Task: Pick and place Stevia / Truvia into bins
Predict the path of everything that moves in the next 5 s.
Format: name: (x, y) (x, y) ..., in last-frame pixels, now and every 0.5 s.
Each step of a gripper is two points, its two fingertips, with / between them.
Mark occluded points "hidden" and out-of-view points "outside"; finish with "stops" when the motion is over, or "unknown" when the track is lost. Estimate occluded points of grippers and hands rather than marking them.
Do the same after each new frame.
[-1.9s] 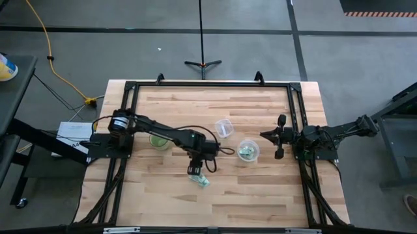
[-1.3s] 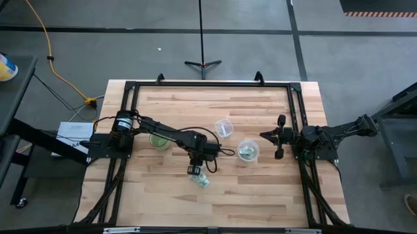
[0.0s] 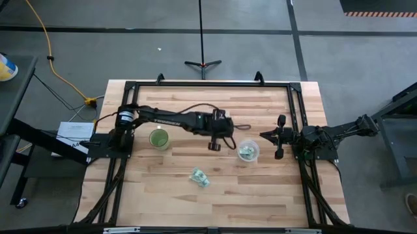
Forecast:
robot's left gripper: (224, 129)/(224, 130) (224, 122)/(224, 126) (217, 137)/(216, 145) (206, 165)/(204, 173) (205, 171)/(202, 179) (201, 168)/(199, 176) (202, 169)/(200, 177) (203, 170)/(201, 177) (202, 169)/(200, 176) (199, 168)/(198, 176) (198, 168)/(199, 176)

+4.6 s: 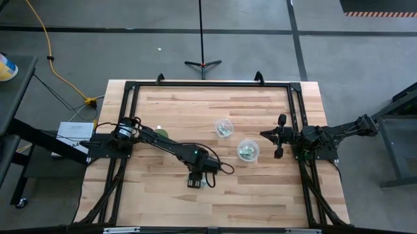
green sweetener packet: (201, 178) hidden hidden (199, 177) hidden hidden hidden hidden hidden (224, 129) (224, 129)
robot's left gripper: (199, 168)/(198, 175) (198, 168)/(199, 176) (198, 168)/(198, 176) (197, 170)/(197, 173) (197, 169)/(197, 169) (216, 145)/(216, 145) (227, 127)/(227, 127) (225, 121)/(225, 125) (214, 135)/(214, 144) (195, 161)/(195, 169) (193, 158)/(193, 166)

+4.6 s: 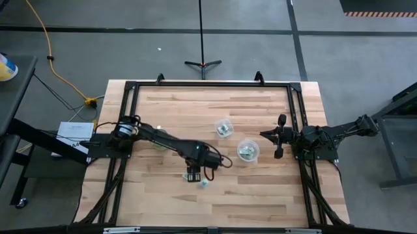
robot's left gripper: (194, 160)/(194, 168) (193, 159)/(193, 167) (193, 162)/(194, 168) (203, 161)/(202, 161) (225, 132)/(225, 132) (223, 123)/(223, 123) (225, 120)/(224, 129) (217, 169)/(213, 179) (208, 180)/(206, 189) (203, 182)/(201, 191) (203, 183)/(202, 189)

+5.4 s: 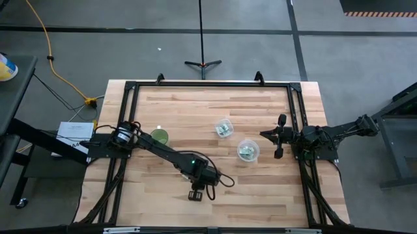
robot's left gripper: (203, 185)/(203, 187) (203, 185)/(203, 186) (203, 181)/(203, 182) (205, 179)/(203, 189) (202, 179)/(201, 189) (202, 183)/(202, 185) (205, 173)/(205, 173) (217, 140)/(217, 140) (224, 149)/(223, 158) (224, 151)/(223, 159) (222, 153)/(222, 154)

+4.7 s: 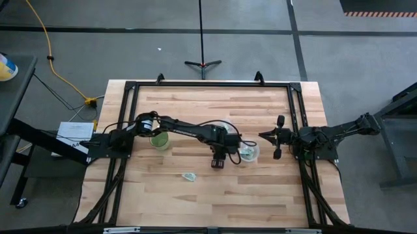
robot's left gripper: (223, 152)/(222, 158) (223, 143)/(223, 144) (223, 124)/(223, 125) (215, 130)/(214, 141) (202, 169)/(200, 178) (187, 168)/(186, 182) (183, 165)/(183, 178) (190, 168)/(188, 179) (190, 174)/(190, 174) (205, 153)/(205, 153) (222, 127)/(222, 127)

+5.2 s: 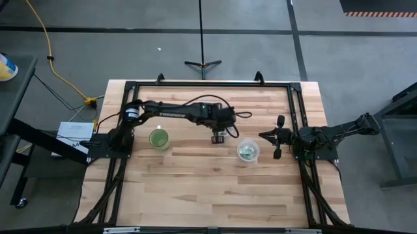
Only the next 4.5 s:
robot's left gripper: (223, 124)/(223, 125) (225, 122)/(225, 128) (219, 124)/(219, 129) (186, 131)/(186, 134) (170, 133)/(170, 134) (165, 133)/(165, 135) stops

